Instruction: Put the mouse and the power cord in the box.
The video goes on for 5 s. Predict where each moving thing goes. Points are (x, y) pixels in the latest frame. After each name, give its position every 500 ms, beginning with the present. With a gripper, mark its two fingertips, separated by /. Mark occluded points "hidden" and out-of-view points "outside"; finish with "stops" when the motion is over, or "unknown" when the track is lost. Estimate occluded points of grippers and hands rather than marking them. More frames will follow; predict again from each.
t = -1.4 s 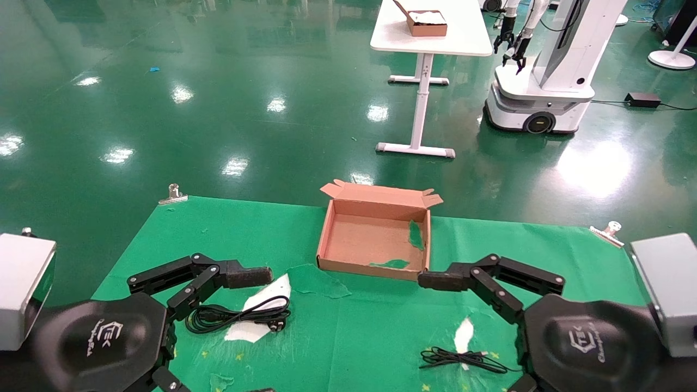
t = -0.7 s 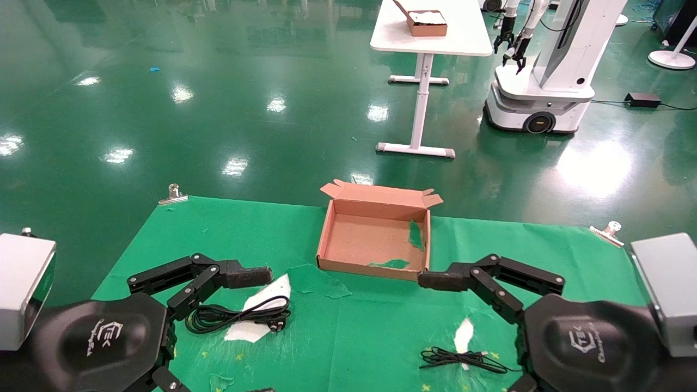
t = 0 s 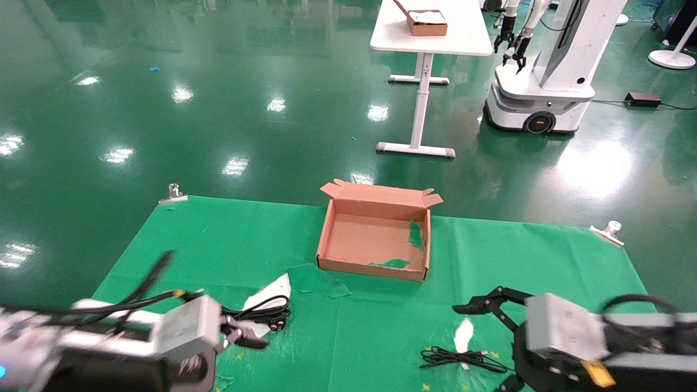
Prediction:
black coiled power cord: (237, 316) (237, 316) (237, 316) (237, 316) (237, 316) (237, 316) (237, 316) (237, 313) (237, 308) (241, 298) (259, 267)
black wired mouse: (546, 348) (546, 348) (546, 348) (546, 348) (546, 348) (546, 348) (546, 348) (545, 348) (544, 348) (544, 345) (544, 334)
robot's left gripper: outside/(262, 353) (237, 386)/(238, 335) (239, 336)/(238, 294) (244, 323)/(245, 284) (243, 324)/(244, 285) (243, 324)/(244, 285) (243, 324)/(244, 285) (244, 320)/(245, 288) (246, 313)/(246, 296) (246, 306)/(246, 300) (277, 264)/(277, 259)
robot's right gripper: (447, 375)/(453, 310) (459, 366)/(464, 307) (462, 365)/(467, 306) (483, 368)/(487, 311) (480, 358)/(480, 309) (455, 351)/(455, 307) (451, 352)/(450, 309) (451, 350)/(449, 313) (449, 342)/(448, 321) (447, 335)/(447, 328) (465, 286)/(465, 283)

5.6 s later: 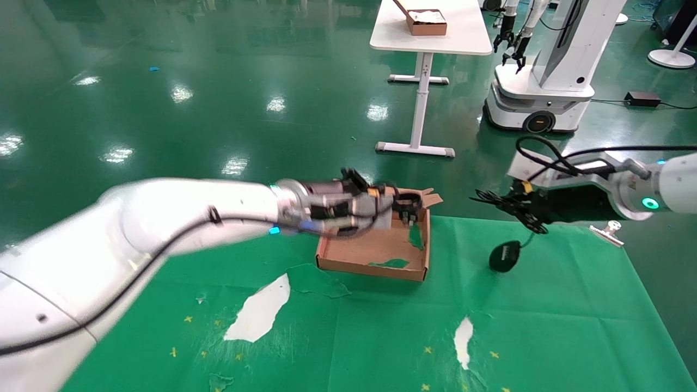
black coiled power cord: (374, 205) (370, 225) (377, 234) stops
black wired mouse: (505, 256) (504, 262) (492, 238) (438, 221) (411, 228) (392, 240) (377, 250) stops
robot's left gripper: (364, 210)/(364, 205) (366, 227)/(368, 221) (344, 216)/(347, 204) (247, 184)/(247, 158) (225, 184)/(222, 147) (223, 184)/(220, 146) (224, 185)/(221, 146) (224, 185)/(221, 146) (224, 185)/(221, 146) (249, 227)/(241, 191) (294, 278)/(279, 242)
robot's right gripper: (498, 202)/(499, 199) (495, 187)/(496, 184) (477, 164)/(478, 161) (410, 155)/(411, 152) (359, 205)/(359, 202) (379, 220)/(380, 216) (376, 225)/(379, 215) (365, 253)/(377, 230) (362, 272)/(382, 238) (375, 287)/(396, 241) (409, 341)/(420, 264)

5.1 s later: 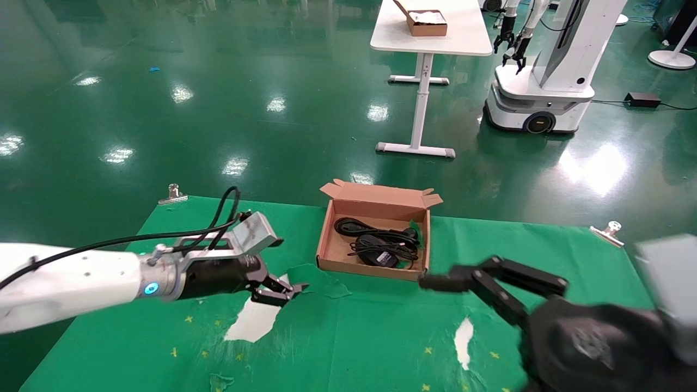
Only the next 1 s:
robot's left gripper: (301, 283)/(285, 247) (316, 298)/(298, 255) (290, 339)/(279, 269)
robot's right gripper: (416, 355)/(425, 271) (425, 375)/(431, 281) (425, 375)/(431, 281)

